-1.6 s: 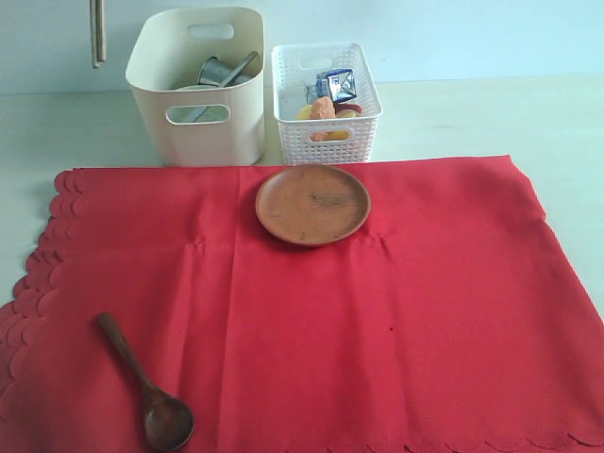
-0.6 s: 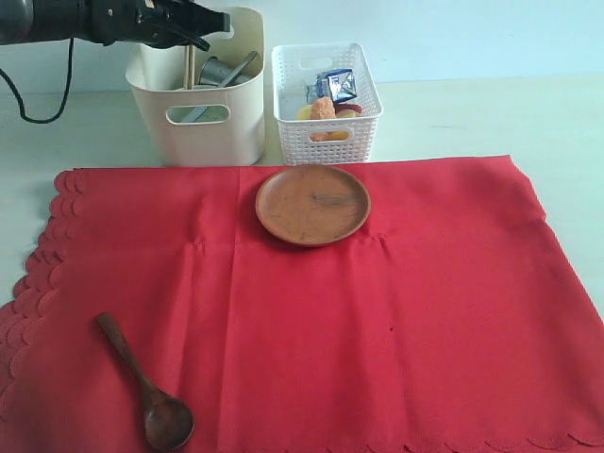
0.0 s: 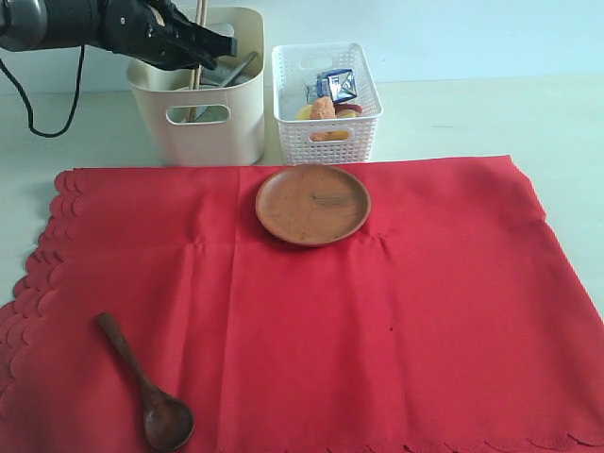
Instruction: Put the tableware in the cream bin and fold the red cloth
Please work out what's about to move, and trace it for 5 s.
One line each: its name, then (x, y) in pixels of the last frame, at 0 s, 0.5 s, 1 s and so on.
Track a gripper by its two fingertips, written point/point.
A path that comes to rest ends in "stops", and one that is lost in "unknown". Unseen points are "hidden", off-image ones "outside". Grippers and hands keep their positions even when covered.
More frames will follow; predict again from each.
wooden chopsticks: (197, 59) (209, 62) (220, 65) (227, 66) stops
left gripper: (217, 55)/(206, 66) (178, 57)/(152, 61) (138, 59)/(98, 57) (107, 99)/(64, 100) (90, 196)/(60, 217) (73, 292)/(56, 333) (126, 314)/(99, 358) (148, 343)/(113, 385) (148, 357)/(118, 393) (145, 353)/(129, 374) (139, 356)/(131, 367)

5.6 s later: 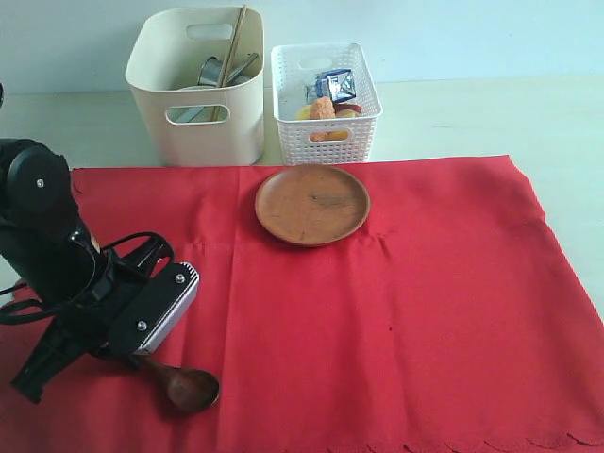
dark wooden spoon: (157, 370) (159, 299) (155, 225) (111, 105) (112, 31) (154, 24) (183, 57) (198, 95) stops
left gripper: (138, 359)/(131, 366) (145, 297)/(140, 312) (154, 235)/(147, 248) (119, 108)/(110, 118) (119, 23)/(110, 30) (162, 12)/(152, 20) (196, 38)/(182, 47) (214, 58)/(194, 67) (208, 26)/(185, 33) outside (222, 72)/(185, 84)

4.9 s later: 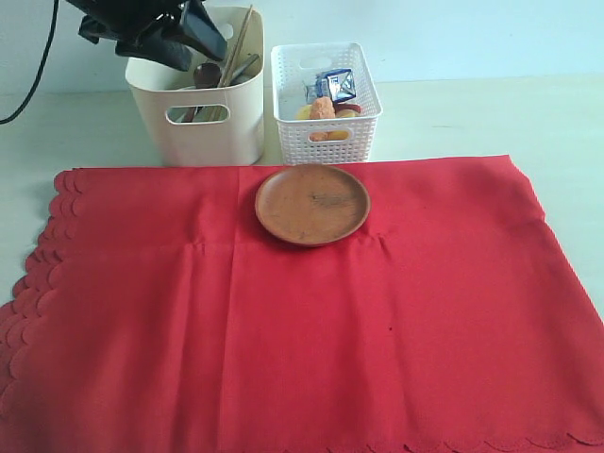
round brown wooden plate: (312, 205) (312, 205) (312, 205) (312, 205) (312, 205) (313, 205) (316, 205) (323, 200) (324, 187) (297, 143) (248, 78)
left gripper: (224, 57)/(188, 68) (220, 128)/(182, 142) (239, 180)/(208, 201) (250, 182)/(222, 204) (261, 183)/(236, 208) (274, 186)/(249, 209) (287, 192)/(264, 215) (284, 196)/(271, 213) (276, 192)/(271, 203) (245, 148)/(239, 159) (189, 82)/(184, 95)

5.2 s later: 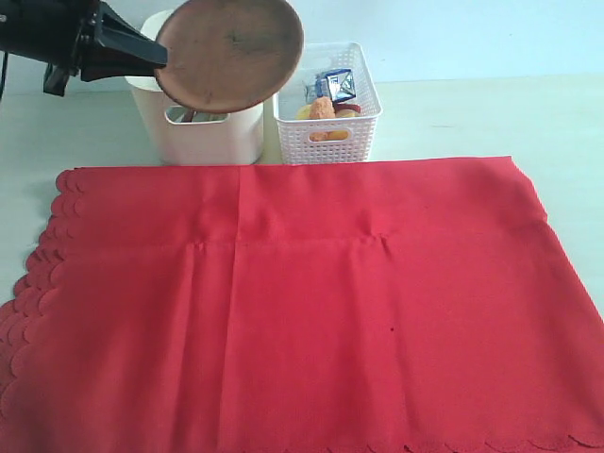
round brown wooden plate: (228, 52) (166, 16) (163, 11) (180, 31) (197, 75) (200, 94) stops
left gripper: (167, 56)/(161, 69) (112, 30)/(107, 43) (112, 17)/(107, 27) (134, 24)/(129, 34) (166, 43)/(142, 49) (150, 24)/(116, 29) (106, 30)/(71, 38) (62, 70)/(24, 79) (26, 139)/(0, 147) (10, 201)/(0, 211) (15, 239)/(0, 252)

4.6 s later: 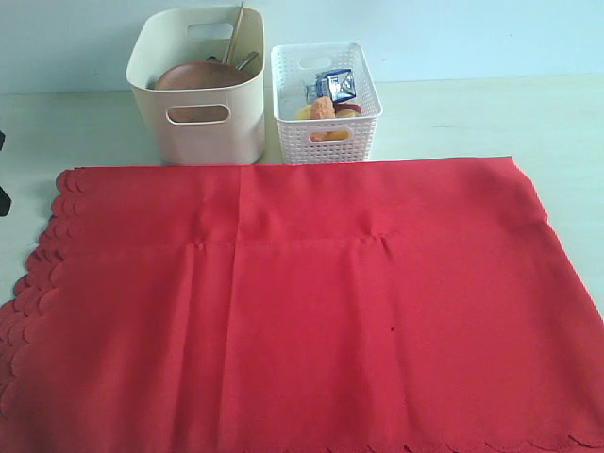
red scalloped cloth: (301, 313) (301, 313) (301, 313) (301, 313) (301, 313) (301, 313) (284, 313) (253, 312) (255, 307) (257, 303) (281, 292)
left gripper: (8, 212)/(0, 223) (17, 245)/(0, 260) (36, 267)/(2, 284) (51, 284)/(12, 302) (75, 290)/(41, 308) (95, 296)/(86, 303) (59, 290)/(51, 298) (21, 271)/(13, 280) (59, 233)/(50, 243) (97, 195)/(88, 206) (177, 158)/(167, 168)
right gripper: outside outside outside outside (598, 76)/(602, 79) (593, 86)/(598, 91) (549, 152)/(554, 158) (431, 242)/(438, 249) (427, 258)/(433, 265) (422, 275)/(428, 281) (421, 275)/(428, 281)

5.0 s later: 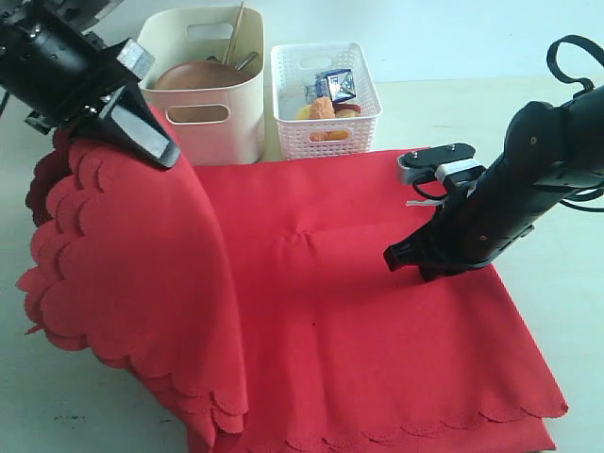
red scalloped cloth: (281, 292) (340, 300) (368, 306) stops
left gripper: (177, 158)/(167, 168) (290, 165)/(279, 176) (359, 210)/(348, 220) (415, 227)/(381, 243) (422, 234)/(372, 251) (353, 227)/(303, 236) (375, 201)/(328, 221) (435, 104)/(403, 151) (382, 183)/(340, 209) (405, 184)/(360, 208) (420, 107)/(389, 143)
right gripper: (421, 275)/(428, 281) (420, 274)/(427, 280) (426, 277)/(432, 283) (499, 222)/(506, 228) (542, 189)/(549, 194) (539, 188)/(546, 194) (531, 185)/(538, 191) (527, 182)/(533, 188) (523, 181)/(529, 186) (520, 180)/(526, 186) (516, 180)/(523, 186)

